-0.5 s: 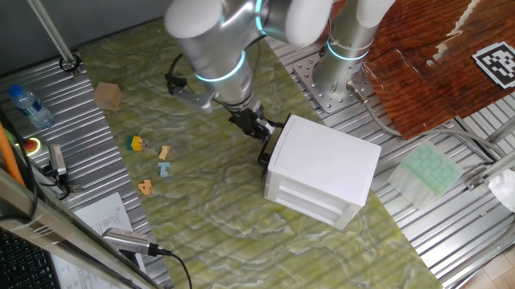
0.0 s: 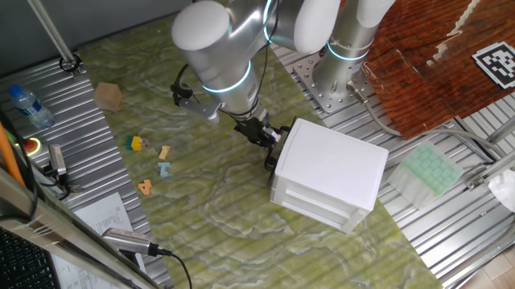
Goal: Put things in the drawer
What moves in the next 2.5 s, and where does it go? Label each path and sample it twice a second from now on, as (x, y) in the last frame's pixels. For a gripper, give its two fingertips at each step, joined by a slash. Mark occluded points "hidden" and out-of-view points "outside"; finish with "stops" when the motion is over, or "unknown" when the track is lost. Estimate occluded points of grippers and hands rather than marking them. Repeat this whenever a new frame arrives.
gripper: (267, 147)/(267, 147) (269, 145)/(269, 145) (258, 132)/(258, 132) (242, 126)/(242, 126) (220, 121)/(220, 121) (220, 124)/(220, 124)

